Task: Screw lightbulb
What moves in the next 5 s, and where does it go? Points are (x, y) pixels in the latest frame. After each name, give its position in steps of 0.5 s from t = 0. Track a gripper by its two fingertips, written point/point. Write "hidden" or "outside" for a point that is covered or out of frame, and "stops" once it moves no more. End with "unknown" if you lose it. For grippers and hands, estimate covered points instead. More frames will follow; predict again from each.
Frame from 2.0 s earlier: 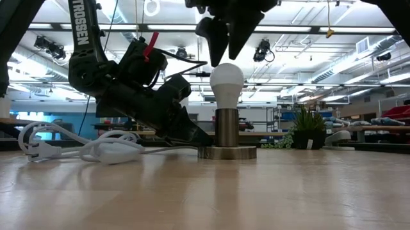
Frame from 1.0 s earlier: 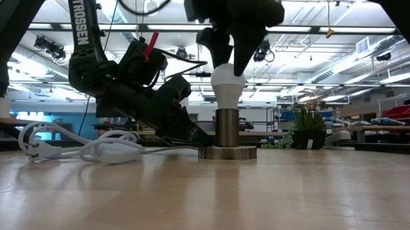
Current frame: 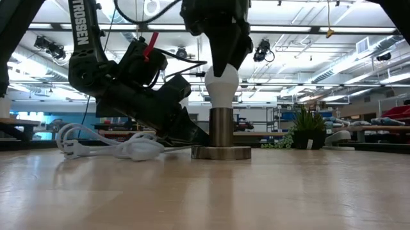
robot's right gripper: (219, 75)/(227, 82) (227, 62)/(216, 69) (222, 61)/(210, 70) (222, 61)/(211, 69) (217, 62)/(210, 70) (222, 61)/(217, 72) (226, 73)/(215, 82) (220, 75)/(217, 83) (209, 75)/(224, 83) (215, 59)/(213, 66) (234, 77)/(212, 80)

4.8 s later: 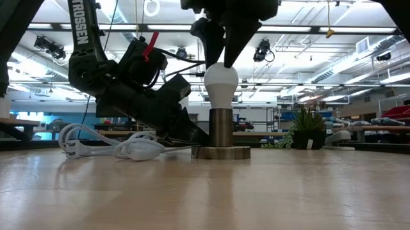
robot's right gripper: (228, 67)/(209, 71) (230, 80)/(212, 83) (213, 78)/(229, 89) (217, 59)/(217, 74) (226, 64)/(205, 69) (237, 89)/(213, 91) (220, 87)/(228, 93) (222, 77)/(226, 85) (236, 79)/(216, 83) (235, 79)/(207, 79) (223, 77)/(212, 81)

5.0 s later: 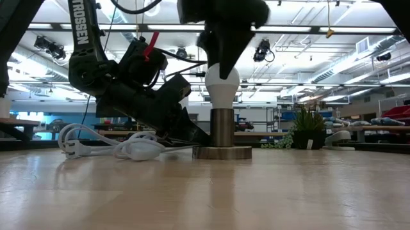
white light bulb: (222, 86) (220, 86) (219, 87) (208, 88) (200, 89) stops
metal lamp base: (222, 137) (221, 137) (220, 137) (208, 137) (200, 137) stops
robot's left gripper: (210, 145)/(210, 145) (210, 145)/(210, 145) (210, 145)/(210, 145) (200, 140)/(200, 140) (194, 136)/(195, 135) (194, 136)/(194, 136) (194, 136)/(194, 136) (184, 128)/(184, 128) (179, 109)/(179, 109) (168, 114)/(168, 114) (161, 78)/(161, 78)
robot's right gripper: (223, 77)/(212, 81) (216, 75)/(226, 85) (225, 44)/(222, 60) (222, 30)/(217, 42) (199, 39)/(196, 48) (208, 28)/(209, 40) outside/(204, 25) (218, 10)/(217, 12) (234, 76)/(234, 76) (239, 108)/(239, 108) (242, 77)/(242, 77)

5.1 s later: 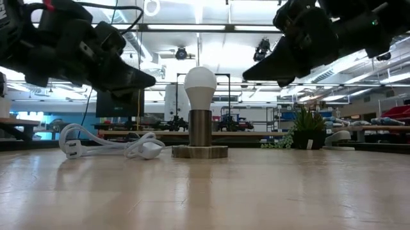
robot's left gripper: (157, 78)/(157, 78) (141, 59)/(141, 58) (139, 50)/(139, 50) (136, 42)/(136, 42) (126, 44)/(126, 44) (119, 44)/(119, 44) (117, 49)/(117, 49) (118, 56)/(118, 56) (120, 67)/(120, 67) (124, 73)/(124, 73) (133, 72)/(132, 71)
robot's right gripper: (244, 75)/(244, 75) (250, 56)/(250, 56) (243, 65)/(243, 65) (246, 47)/(246, 47) (253, 33)/(253, 33) (271, 45)/(271, 45) (273, 48)/(273, 48) (270, 52)/(270, 52) (268, 56)/(268, 56) (268, 58)/(268, 58) (262, 55)/(262, 55)

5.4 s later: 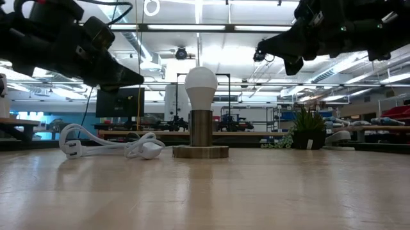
white light bulb: (201, 89) (201, 89) (201, 89) (202, 89) (204, 89) (207, 89) (210, 90) (214, 91) stops
metal lamp base: (201, 137) (201, 137) (201, 137) (201, 137) (204, 137) (207, 137) (210, 137) (214, 137) (217, 137) (219, 136) (222, 136)
robot's left gripper: (143, 78)/(143, 77) (165, 93)/(164, 92) (175, 113)/(175, 109) (187, 124)/(188, 121) (193, 122)/(194, 120) (197, 130)/(198, 128) (199, 130)/(201, 128) (200, 129)/(202, 127) (201, 138)/(203, 137) (207, 143)/(208, 143) (208, 139)/(208, 139)
robot's right gripper: (258, 47)/(258, 47) (248, 37)/(248, 37) (245, 29)/(245, 30) (232, 23)/(233, 26) (212, 24)/(216, 37) (205, 51)/(210, 66) (200, 63)/(211, 79) (200, 81)/(218, 95) (202, 83)/(219, 95) stops

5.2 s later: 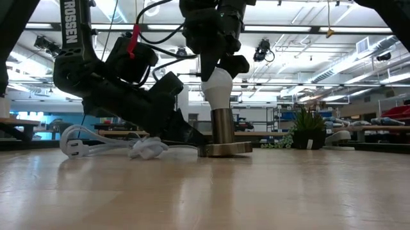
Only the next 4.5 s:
white power cord: (118, 143) (108, 144) (110, 144) (110, 144) (110, 144) (102, 145) (93, 146) (90, 146) (90, 146) (86, 146)
robot's right gripper: (204, 81)/(218, 94) (215, 83)/(209, 91) (209, 68)/(208, 79) (210, 74)/(225, 85) (214, 88)/(229, 97) (222, 90)/(216, 94) (211, 70)/(211, 79) (204, 73)/(226, 85) (206, 87)/(223, 96) (220, 89)/(212, 93)

